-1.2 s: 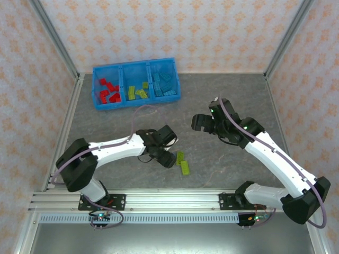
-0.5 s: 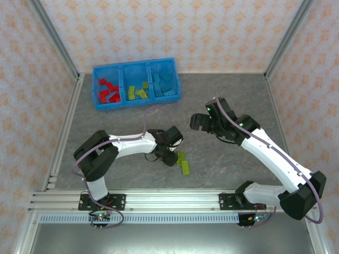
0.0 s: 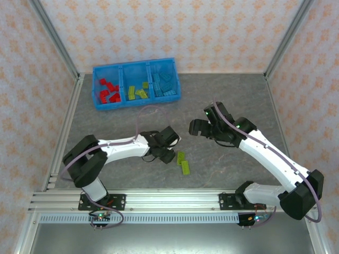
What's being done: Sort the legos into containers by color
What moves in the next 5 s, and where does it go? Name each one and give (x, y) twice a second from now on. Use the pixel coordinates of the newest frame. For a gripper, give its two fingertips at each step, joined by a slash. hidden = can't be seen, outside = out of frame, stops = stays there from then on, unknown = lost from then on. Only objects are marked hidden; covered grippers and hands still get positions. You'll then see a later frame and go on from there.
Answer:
green lego brick: (185, 168) (185, 168) (185, 168) (185, 168) (185, 168) (183, 164) (175, 148) (173, 145) (173, 145) hidden hidden
robot's left gripper: (166, 153)/(171, 157) (164, 102)/(169, 103) (161, 79)/(169, 82) (146, 94)/(155, 98) (131, 129)/(142, 145) (134, 146)/(141, 168) (122, 132)/(139, 147) (95, 125)/(118, 130) (94, 125)/(117, 129) (99, 122)/(122, 120) (143, 151)/(158, 142)
robot's right gripper: (193, 128)/(212, 132) (187, 126)/(205, 131) (192, 124)/(209, 131) (182, 140)/(198, 144) (174, 152)/(186, 153) (178, 152)/(183, 153) (155, 111)/(160, 111) (133, 91)/(138, 90) (130, 84)/(141, 82) (136, 79)/(153, 76) (190, 115)/(212, 114)

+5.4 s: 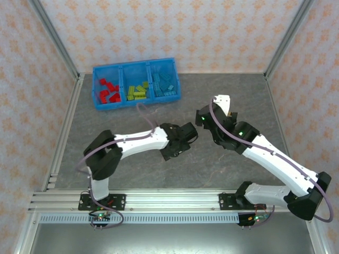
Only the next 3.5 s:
robot's left gripper: (169, 155)/(182, 147) (170, 151)/(179, 146) (170, 149)/(174, 147) (145, 103)/(149, 100) (134, 86)/(143, 82) (122, 89)/(137, 85) (98, 134)/(118, 132) (98, 126)/(116, 123)
robot's right gripper: (203, 112)/(226, 113) (215, 117)/(239, 119) (215, 122)/(238, 126) (186, 133)/(203, 136) (189, 130)/(206, 134) (214, 122)/(235, 128) (236, 120)/(254, 126) (232, 118)/(249, 123)

